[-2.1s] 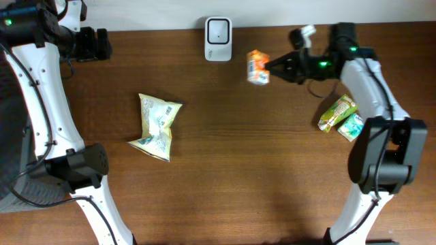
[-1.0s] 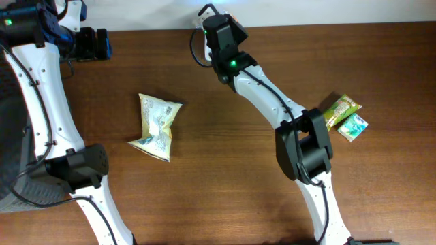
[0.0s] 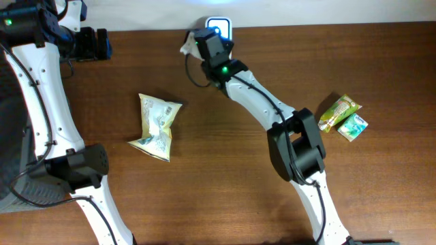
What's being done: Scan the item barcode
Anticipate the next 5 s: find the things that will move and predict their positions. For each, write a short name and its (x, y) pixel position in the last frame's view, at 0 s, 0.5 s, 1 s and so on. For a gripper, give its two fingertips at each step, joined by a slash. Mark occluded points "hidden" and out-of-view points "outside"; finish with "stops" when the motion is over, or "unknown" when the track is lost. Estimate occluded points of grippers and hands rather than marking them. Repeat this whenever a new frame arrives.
small orange packet: hidden (291, 85) (315, 120) hidden (315, 120) stops
pale yellow snack bag: (156, 127) (156, 127) (156, 127) (156, 127) (154, 128) (153, 129) (173, 129) (173, 129) (175, 125) (199, 122) (199, 122)
robot's right gripper: (213, 41)/(213, 41) (295, 79)/(295, 79) (325, 121)/(334, 125) (197, 98)/(218, 97) (151, 152)/(164, 148) (149, 137)/(165, 132) (197, 119)/(210, 111) (187, 130)/(216, 130) (193, 135)/(194, 135) (218, 110)/(244, 100) (219, 91)/(247, 97)

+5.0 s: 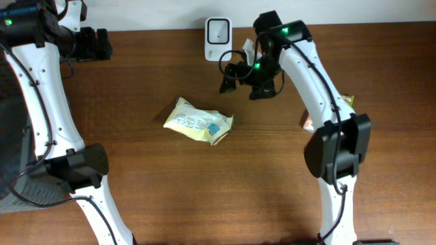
pale yellow snack bag: (199, 122) (199, 122) (196, 122) (196, 118) (226, 99) (240, 72) (232, 12) (237, 21) (236, 14) (237, 14) (268, 25)
robot's right gripper: (219, 91)/(247, 97) (227, 109)/(249, 120) (201, 114)/(221, 125) (208, 123)/(210, 124) (243, 89)/(243, 89) (263, 70)/(263, 70) (246, 15)/(246, 15) (231, 12)/(231, 12) (233, 3)/(233, 3) (230, 6)/(230, 6) outside

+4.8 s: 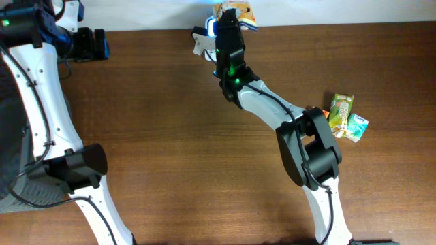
pale yellow snack bag: (235, 16) (319, 40) (324, 80) (322, 88) stops
robot's left gripper: (72, 55)/(109, 50) (73, 55)/(110, 50) (73, 55)/(110, 50) (73, 55)/(110, 50) (73, 55)/(110, 50) (73, 55)/(110, 50) (73, 55)/(110, 50) (73, 55)/(110, 50) (77, 54)/(114, 50) (147, 109)/(183, 119) (136, 94)/(171, 105)
robot's right gripper: (226, 9)/(226, 9) (340, 31)/(340, 31) (338, 88)/(342, 90) (325, 67)/(368, 72) (319, 75)/(365, 75) (327, 114)/(370, 113) (306, 146)/(341, 143) stops

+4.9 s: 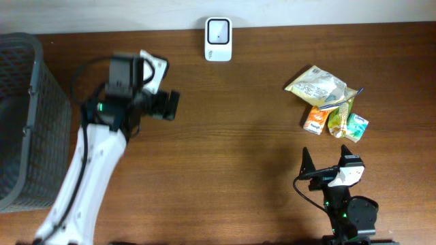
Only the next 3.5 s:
robot's left gripper: (140, 87)/(175, 97) (113, 131)/(152, 138) (110, 150)/(147, 157) stops

